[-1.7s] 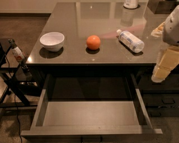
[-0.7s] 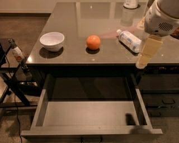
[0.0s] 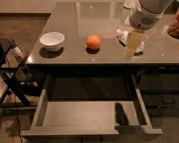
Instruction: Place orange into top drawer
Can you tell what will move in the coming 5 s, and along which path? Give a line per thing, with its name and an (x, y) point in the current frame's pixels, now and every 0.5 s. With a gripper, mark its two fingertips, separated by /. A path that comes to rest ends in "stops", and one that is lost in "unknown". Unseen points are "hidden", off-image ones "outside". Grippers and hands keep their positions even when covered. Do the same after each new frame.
robot gripper with tan fingers: (127, 58)/(126, 22) (117, 51)/(117, 19) (110, 48)/(110, 18) (104, 47)/(104, 17) (97, 45)/(98, 17) (96, 47)/(97, 20) (95, 48)/(96, 22) (94, 49)/(96, 25) (93, 50)/(95, 27) (92, 52)/(94, 30) (91, 56)/(93, 33)

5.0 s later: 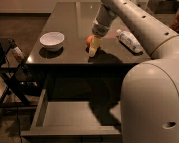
orange: (93, 43) (93, 43) (93, 44) (93, 44) (93, 44) (95, 44) (97, 45) (100, 46) (101, 48) (103, 50) (105, 53)
robot gripper with tan fingers: (91, 56)/(93, 33) (91, 54)/(93, 35) (91, 53)/(93, 37) (91, 52)/(93, 39) (91, 52)/(93, 39) (93, 52)/(94, 38) (94, 53)/(96, 38) (96, 55)/(98, 39) (98, 57)/(100, 41) (99, 59)/(101, 42) (100, 64)/(103, 46)

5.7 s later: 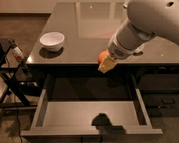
orange: (107, 60) (104, 70) (101, 77) (98, 81) (96, 89) (93, 93) (90, 97) (88, 100) (87, 103) (87, 105) (87, 108)
robot gripper with tan fingers: (102, 71)/(105, 51) (97, 81)/(101, 62) (94, 87)/(97, 68) (91, 92)/(94, 74) (89, 99)/(92, 82) (86, 103)/(89, 87) (84, 106)/(87, 90) (83, 109)/(85, 94) (82, 111)/(84, 97) (82, 114)/(84, 100) (81, 116)/(84, 102)

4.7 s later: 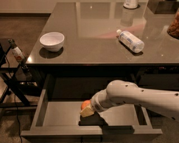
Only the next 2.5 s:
robot gripper with tan fingers: (82, 115)/(84, 101) (81, 117)/(83, 103) (80, 117)/(83, 103) (80, 117)/(83, 103) (79, 120)/(84, 104) (77, 123)/(85, 104)

